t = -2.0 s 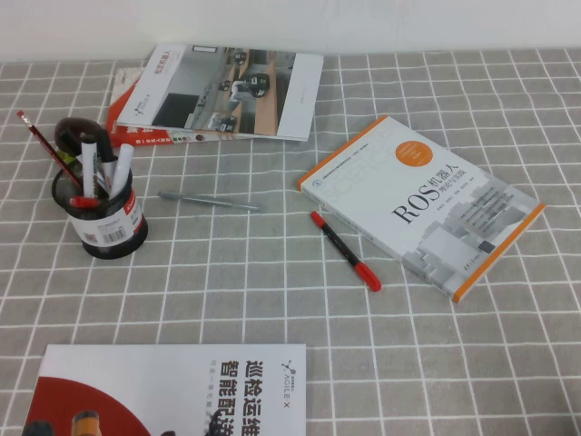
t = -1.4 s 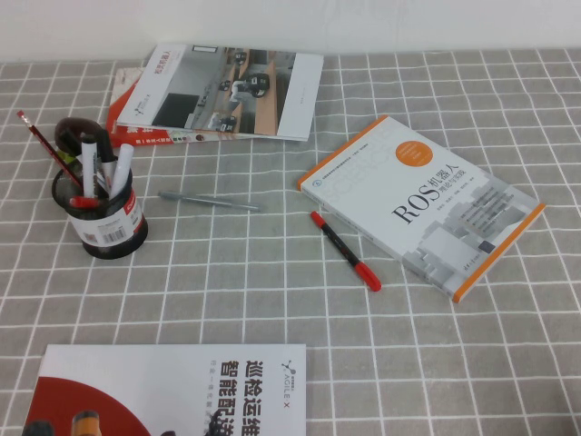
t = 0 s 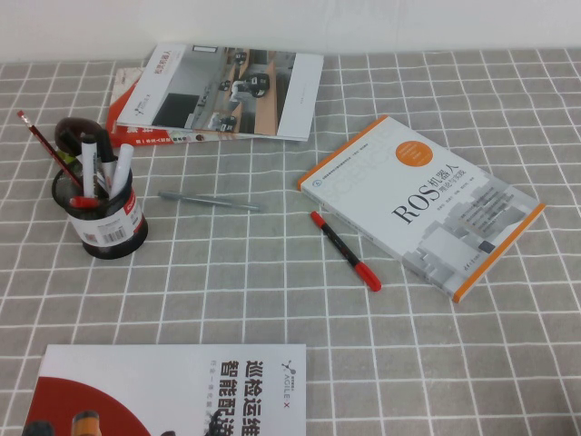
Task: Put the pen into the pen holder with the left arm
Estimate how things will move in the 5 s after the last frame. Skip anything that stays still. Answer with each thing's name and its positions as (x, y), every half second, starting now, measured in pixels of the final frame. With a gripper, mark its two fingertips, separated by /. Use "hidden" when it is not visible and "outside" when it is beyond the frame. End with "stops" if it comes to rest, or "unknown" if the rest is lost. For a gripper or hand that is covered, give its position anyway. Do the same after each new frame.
robot's left gripper: outside outside outside (40, 249)/(40, 249) (148, 218)/(148, 218) (256, 211)/(256, 211) (326, 220)/(326, 220) (373, 246)/(375, 247) (337, 235)/(369, 239) (318, 242)/(349, 238) (321, 252)/(351, 248)

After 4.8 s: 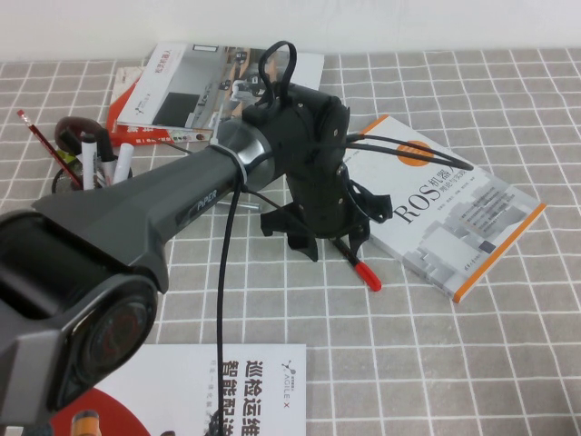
red and black pen: (346, 251) (337, 257) (328, 260) (317, 238) (293, 158) (252, 85) (197, 77) (93, 80) (63, 86) (49, 94) (40, 109)
robot's left gripper: (319, 253)/(350, 249) (320, 256)/(350, 252) (325, 263)/(331, 263) (312, 262)/(316, 263) (288, 156)/(293, 158) (249, 54)/(256, 56) (205, 89)/(212, 92) (95, 108)/(102, 110) (46, 98)/(53, 99) (55, 109)/(61, 109) (49, 129)/(55, 129)

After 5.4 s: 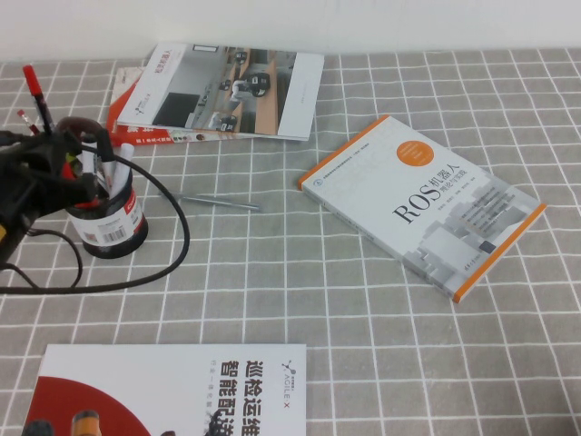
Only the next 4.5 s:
red and black pen: (50, 126) (40, 128) (47, 132) (61, 149) (93, 193) stops
robot's left gripper: (55, 142)/(61, 142) (46, 147)/(51, 147) (53, 144)/(59, 144) (52, 150)/(65, 149) (30, 133)/(54, 132) outside outside outside outside outside

